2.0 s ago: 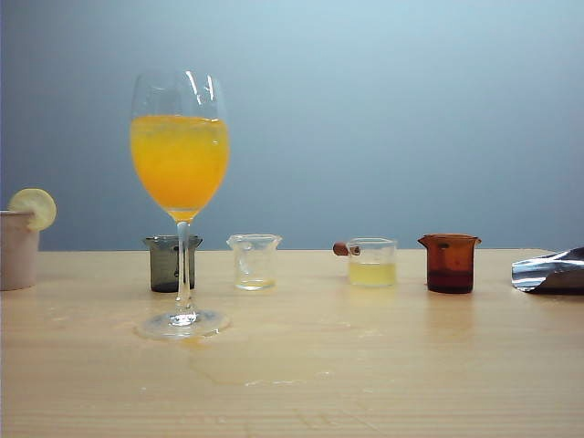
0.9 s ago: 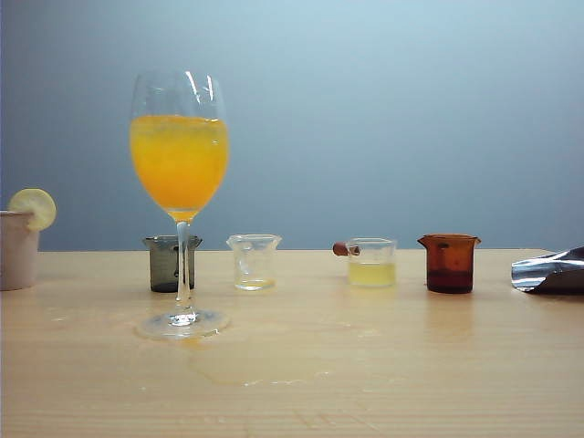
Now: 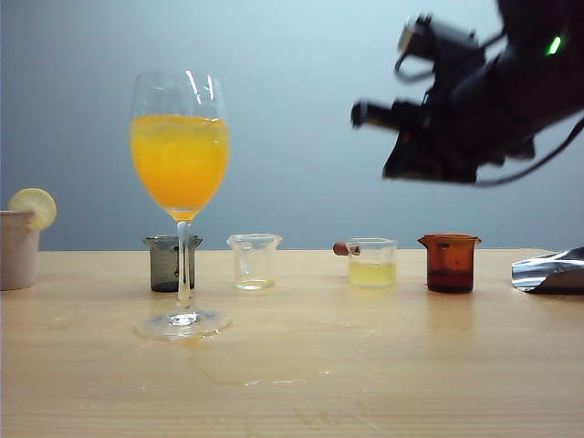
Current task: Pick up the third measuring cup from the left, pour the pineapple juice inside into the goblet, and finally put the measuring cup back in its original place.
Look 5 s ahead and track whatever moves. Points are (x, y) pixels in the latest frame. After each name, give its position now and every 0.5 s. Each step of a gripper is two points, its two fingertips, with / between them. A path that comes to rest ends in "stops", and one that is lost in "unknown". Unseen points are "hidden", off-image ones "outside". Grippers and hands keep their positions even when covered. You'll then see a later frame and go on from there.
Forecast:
clear measuring cup with wooden handle: (370, 262) (370, 262) (370, 262) (370, 262) (370, 262) (366, 259) (363, 241) (348, 184) (309, 111) (270, 66) (239, 57)
robot's left gripper: outside outside outside outside outside outside outside outside (141, 10)/(141, 10) (154, 42)/(154, 42) (157, 43)/(157, 43)
robot's right gripper: (383, 171)/(387, 172) (362, 262)/(408, 265) (323, 255)/(388, 260) (350, 262)/(414, 266) (334, 275)/(394, 275) (324, 276)/(382, 275) (333, 276)/(372, 275) (313, 193)/(351, 196) (281, 114)/(320, 120) (239, 78)/(280, 79) (216, 80)/(255, 69)

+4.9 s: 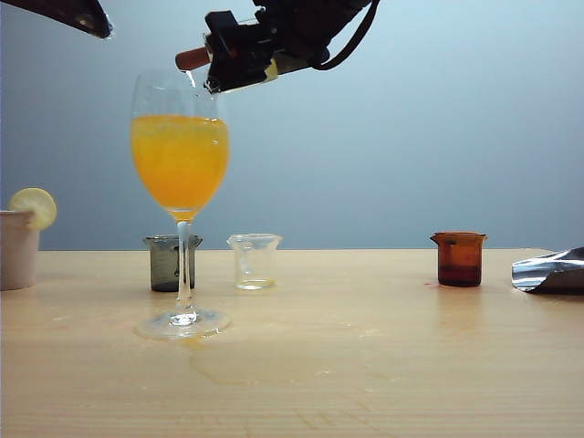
clear measuring cup with wooden handle: (239, 58) (235, 55) (223, 50) (216, 45) (215, 38) (204, 35) (204, 30) (203, 26) (202, 25) (246, 13) (347, 43)
robot's left gripper: (158, 41)/(158, 41) (154, 51)/(154, 51) (151, 56)/(152, 56) (149, 59)/(149, 59) (149, 60)/(149, 60) (148, 62)/(148, 62) (147, 63)/(147, 63) (142, 69)/(142, 69) (142, 70)/(142, 70) (143, 68)/(143, 68) (164, 40)/(164, 40)
robot's right gripper: (214, 77)/(253, 70) (221, 86)/(252, 63) (215, 87)/(239, 54) (218, 89)/(235, 49) (215, 78)/(231, 34) (212, 77)/(222, 29) (216, 75)/(218, 23) (216, 64)/(217, 11) (215, 63)/(212, 8) (204, 36)/(235, 4) (315, 43)/(357, 40)

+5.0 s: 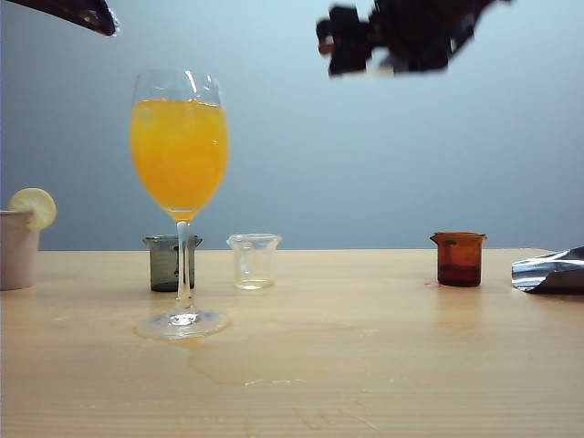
clear measuring cup with wooden handle: (363, 51) (355, 185) (345, 224) (346, 257) stops
robot's left gripper: (165, 39)/(165, 39) (165, 38)/(165, 38) (164, 41)/(164, 41) (160, 49)/(160, 49) (154, 58)/(154, 58) (154, 58)/(154, 58) (150, 47)/(150, 47) outside outside (55, 26)/(55, 26) (84, 188)/(84, 188)
robot's right gripper: (328, 58)/(370, 58) (319, 189)/(360, 191) (305, 235)/(344, 236) (319, 268)/(359, 264) (321, 273)/(361, 269) (310, 277)/(368, 272) (326, 252)/(387, 247) (367, 181)/(371, 182) (464, 64)/(468, 65) (548, 89)/(551, 90) (569, 174)/(573, 176)

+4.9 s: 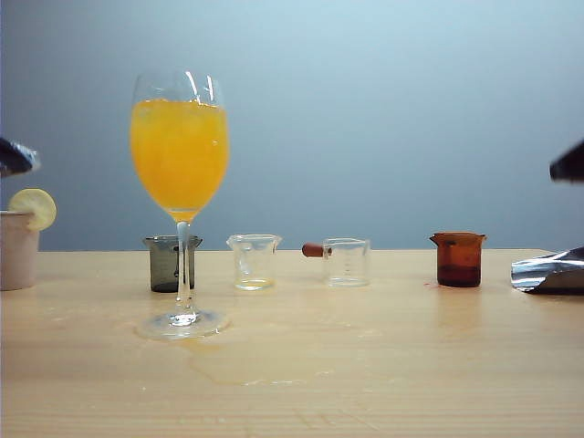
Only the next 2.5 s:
robot's left gripper: (84, 165)/(84, 165) (83, 194)/(83, 194) (40, 195)/(40, 195) outside outside outside
robot's right gripper: (566, 147)/(570, 149) (579, 219)/(582, 220) (581, 217)/outside outside outside outside

